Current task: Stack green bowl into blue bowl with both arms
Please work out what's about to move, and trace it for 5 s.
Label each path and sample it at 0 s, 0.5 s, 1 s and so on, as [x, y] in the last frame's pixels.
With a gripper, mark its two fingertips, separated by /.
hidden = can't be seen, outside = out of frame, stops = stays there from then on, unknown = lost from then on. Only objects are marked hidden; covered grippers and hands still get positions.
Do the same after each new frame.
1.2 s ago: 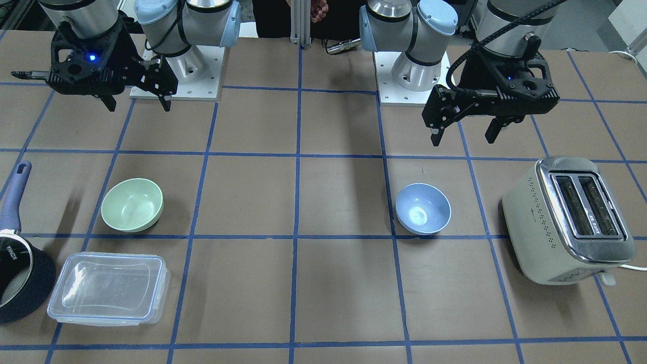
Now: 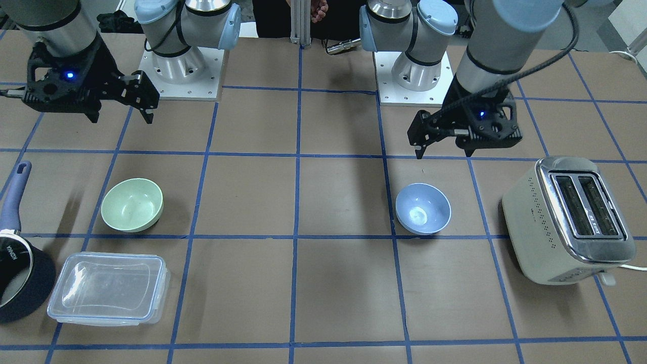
green bowl: [132, 204] [132, 204] [132, 204] [132, 204] [132, 204] [124, 202] [116, 199] [123, 197] [142, 194] [160, 192] [241, 180]
blue bowl: [423, 208] [423, 208] [423, 208] [423, 211] [424, 213] [367, 208] [307, 202] [281, 201] [277, 205] [273, 208] [273, 208]
robot's left gripper: [464, 154]/[420, 156] [438, 180]/[400, 182] [420, 202]/[384, 203] [410, 208]/[384, 209] [397, 215]/[396, 215] [329, 214]/[328, 214] [266, 202]/[264, 202] [254, 209]/[252, 210] [276, 213]/[256, 218] [358, 216]/[316, 221] [435, 192]/[388, 193]
robot's right gripper: [147, 120]/[98, 120] [85, 159]/[41, 157] [98, 194]/[60, 192] [116, 210]/[82, 208] [123, 207]/[105, 206] [108, 207]/[107, 207] [93, 202]/[91, 202] [91, 201]/[89, 201] [94, 201]/[92, 201] [138, 196]/[136, 196] [220, 184]/[218, 184]

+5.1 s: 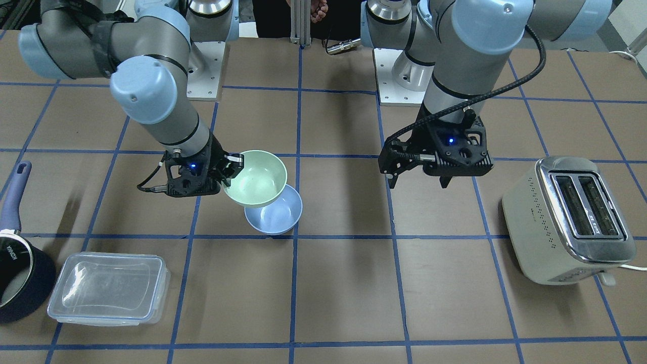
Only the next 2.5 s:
green bowl: [255, 178] [261, 187] [267, 195] [272, 203] stops
robot's left gripper: [441, 185]/[393, 186] [464, 157]/[416, 157] [466, 151]/[419, 151] [469, 154]/[421, 155] [475, 150]/[426, 152] [476, 150]/[427, 152]
robot's right gripper: [228, 182]/[226, 182] [246, 185]/[244, 185] [248, 189]/[245, 189] [256, 190]/[226, 193] [225, 180]/[179, 182] [186, 134]/[136, 134]

